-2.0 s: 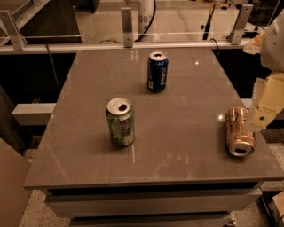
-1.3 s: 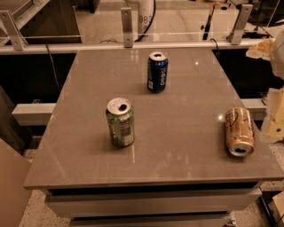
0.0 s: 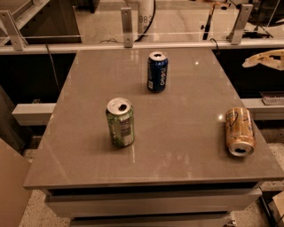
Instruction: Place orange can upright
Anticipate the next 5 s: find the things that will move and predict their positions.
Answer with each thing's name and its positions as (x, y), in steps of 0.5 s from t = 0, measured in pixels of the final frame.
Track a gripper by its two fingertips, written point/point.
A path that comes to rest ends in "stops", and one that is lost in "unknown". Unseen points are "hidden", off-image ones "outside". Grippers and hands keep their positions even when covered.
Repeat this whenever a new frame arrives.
robot gripper: (243, 66)/(282, 140) (237, 66)/(282, 134) (230, 66)/(282, 128) (225, 66)/(282, 124) (224, 66)/(282, 124) (224, 67)/(282, 123) (224, 67)/(282, 123) (225, 67)/(282, 122) (228, 67)/(282, 119) (228, 70)/(282, 120) (225, 73)/(282, 123)

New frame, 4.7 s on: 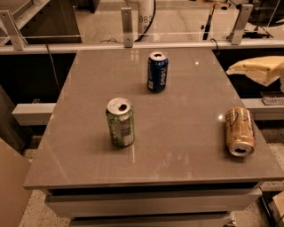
robot gripper: (226, 73)/(282, 124) (225, 73)/(282, 123) (225, 78)/(282, 126) (229, 89)/(282, 135) (231, 100)/(282, 143) (231, 106)/(282, 147) (230, 109)/(282, 149) (227, 110)/(282, 149) (221, 111)/(282, 149) (214, 114)/(282, 149) (209, 116)/(282, 149)

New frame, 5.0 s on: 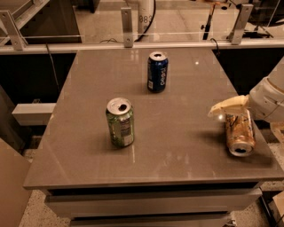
robot gripper: (209, 116)/(282, 149) (207, 117)/(282, 149) (206, 119)/(282, 150) (208, 122)/(282, 151) (213, 128)/(275, 154) (211, 126)/(277, 153) (206, 121)/(282, 151) (213, 127)/(269, 150) (221, 135)/(255, 147) (222, 132)/(256, 144) (222, 129)/(255, 142)

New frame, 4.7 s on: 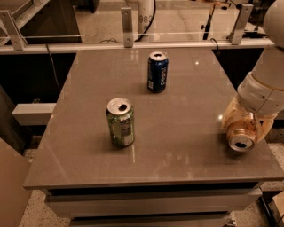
orange can: (242, 127) (241, 126) (241, 125) (240, 124) (240, 124) (239, 122) (239, 119) (238, 116) (234, 113) (231, 110) (229, 110)
robot gripper: (222, 131)/(256, 143) (221, 128)/(254, 142) (220, 125)/(252, 141) (220, 122)/(251, 141) (221, 121)/(250, 141) (221, 119)/(248, 140) (221, 115)/(246, 137) (221, 111)/(244, 135) (218, 107)/(241, 131) (214, 104)/(237, 128) (211, 103)/(233, 129)

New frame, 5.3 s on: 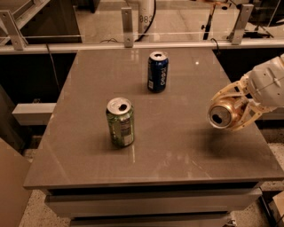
orange can: (228, 110) (227, 112) (226, 114) (225, 114) (221, 110) (216, 106) (212, 104) (213, 103) (215, 101) (214, 100) (215, 98)
robot gripper: (210, 103)/(231, 130) (209, 104)/(230, 132) (209, 105)/(229, 134) (208, 105)/(228, 135) (205, 100)/(224, 131) (200, 95)/(219, 127) (196, 92)/(213, 125) (200, 89)/(212, 123) (204, 86)/(212, 121) (205, 84)/(211, 119) (207, 82)/(211, 117)

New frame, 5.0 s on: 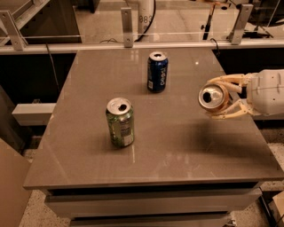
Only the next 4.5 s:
orange can: (215, 98) (215, 97) (215, 97) (214, 97) (213, 98) (211, 100) (211, 101) (211, 101) (211, 102) (212, 107)
robot gripper: (207, 82)/(211, 117) (208, 80)/(211, 116) (208, 80)/(209, 115) (206, 80)/(208, 115) (205, 81)/(207, 117) (203, 82)/(206, 118) (203, 83)/(206, 119) (203, 84)/(205, 119) (204, 85)/(205, 120) (205, 89)/(206, 125)

